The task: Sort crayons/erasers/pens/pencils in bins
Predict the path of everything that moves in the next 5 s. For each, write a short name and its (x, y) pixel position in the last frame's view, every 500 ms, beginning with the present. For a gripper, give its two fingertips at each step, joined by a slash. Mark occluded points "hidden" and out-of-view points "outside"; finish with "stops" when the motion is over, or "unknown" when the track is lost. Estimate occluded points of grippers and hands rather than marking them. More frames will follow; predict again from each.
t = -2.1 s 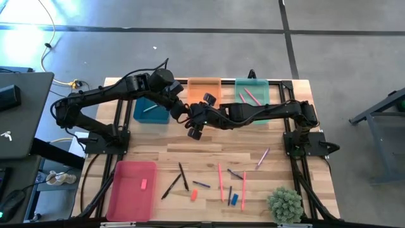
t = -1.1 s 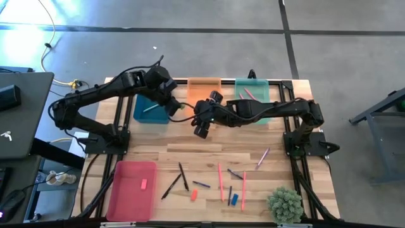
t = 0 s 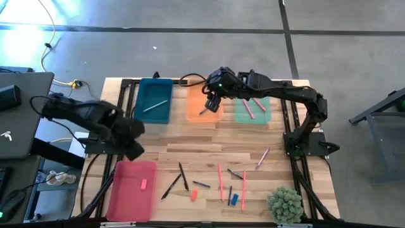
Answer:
robot's left gripper: (135, 154)/(135, 155) (130, 176)/(130, 176) (133, 182)/(133, 182) (133, 181)/(133, 181) (131, 179)/(135, 184) (136, 179)/(138, 182) (150, 161)/(151, 165) (165, 134)/(166, 137) (166, 121)/(168, 125) stops
robot's right gripper: (207, 93)/(211, 85) (210, 87)/(214, 79) (210, 85)/(214, 78) (210, 86)/(214, 78) (214, 89)/(218, 82) (214, 101)/(218, 94) (217, 115)/(221, 108) (218, 126)/(223, 119) (220, 142)/(226, 137) (221, 160)/(230, 156) (220, 181)/(229, 179)

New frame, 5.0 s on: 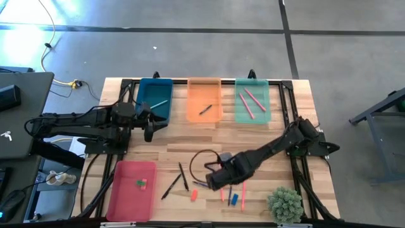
pink pencil: (221, 182) (221, 182) (221, 182) (221, 182) (221, 182) (220, 182) (219, 183) (219, 183) (218, 179) (224, 162) (234, 135)
robot's left gripper: (167, 120)/(168, 125) (168, 121)/(170, 126) (165, 129)/(167, 133) (165, 130)/(167, 134) (165, 129)/(167, 134) (165, 129)/(167, 134) (165, 131)/(166, 136) (163, 133)/(164, 138) stops
robot's right gripper: (220, 181)/(229, 179) (222, 190)/(230, 187) (217, 198)/(224, 195) (218, 197)/(226, 195) (221, 201)/(227, 199) (225, 199)/(225, 199) (222, 199)/(223, 199) (221, 199)/(222, 199) (217, 194)/(218, 194) (221, 177)/(221, 177) (235, 150)/(235, 150)

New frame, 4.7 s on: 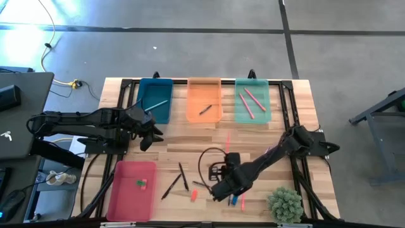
pink pencil: (227, 155) (239, 122) (255, 99) (254, 95) (252, 97) (250, 102) stops
robot's left gripper: (163, 135)/(163, 140) (163, 135)/(163, 140) (163, 130)/(164, 136) (165, 122)/(167, 127) (164, 120)/(167, 124) (164, 120)/(167, 124) (164, 120)/(167, 124) (164, 120)/(167, 124) (165, 121)/(167, 125) (161, 126)/(164, 131) (168, 126)/(169, 131)
robot's right gripper: (226, 168)/(227, 168) (239, 136)/(240, 136) (254, 118)/(254, 118) (257, 109)/(257, 109) (256, 109)/(256, 109) (256, 113)/(257, 113) (257, 115)/(258, 115) (256, 115)/(258, 114) (251, 110)/(255, 108) (248, 98)/(253, 97) (245, 101)/(249, 99)

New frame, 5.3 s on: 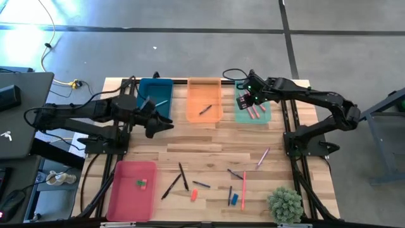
robot's left gripper: (173, 122)/(174, 127) (172, 150)/(175, 155) (168, 172)/(173, 178) (170, 171)/(174, 177) (185, 160)/(182, 168) (188, 167)/(184, 174) (190, 173)/(185, 180) (188, 182)/(182, 189) stops

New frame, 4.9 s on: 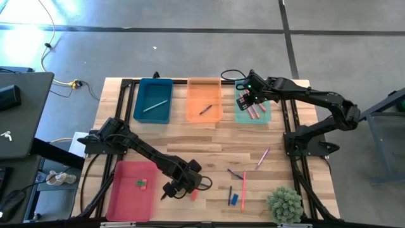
black pen: hidden hidden hidden (192, 167) (199, 147) (209, 113) (204, 108) (175, 99) (160, 103) (155, 107) (155, 109)
robot's left gripper: (188, 182)/(183, 187) (188, 181)/(186, 184) (188, 182)/(187, 182) (191, 174)/(191, 175) (200, 148)/(200, 149) (212, 111)/(212, 112) (206, 107)/(206, 108) (179, 94)/(179, 94) (163, 96)/(163, 97) (157, 100)/(158, 100) (156, 101)/(158, 102)

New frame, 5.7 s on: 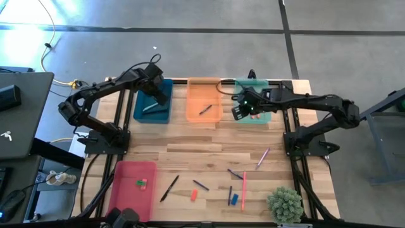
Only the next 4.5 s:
robot's left gripper: (157, 93)/(161, 97) (169, 89)/(173, 93) (181, 114)/(184, 118) (169, 131)/(173, 136) (166, 131)/(169, 136) (166, 129)/(169, 135) (166, 125)/(169, 130) (166, 122)/(169, 127) stops
robot's right gripper: (240, 110)/(244, 109) (236, 127)/(240, 124) (239, 142)/(242, 138) (236, 155)/(238, 150) (234, 164)/(237, 160) (237, 172)/(241, 168) (236, 176)/(239, 172) (238, 176)/(242, 172) (240, 171)/(242, 170) (240, 171)/(240, 171)

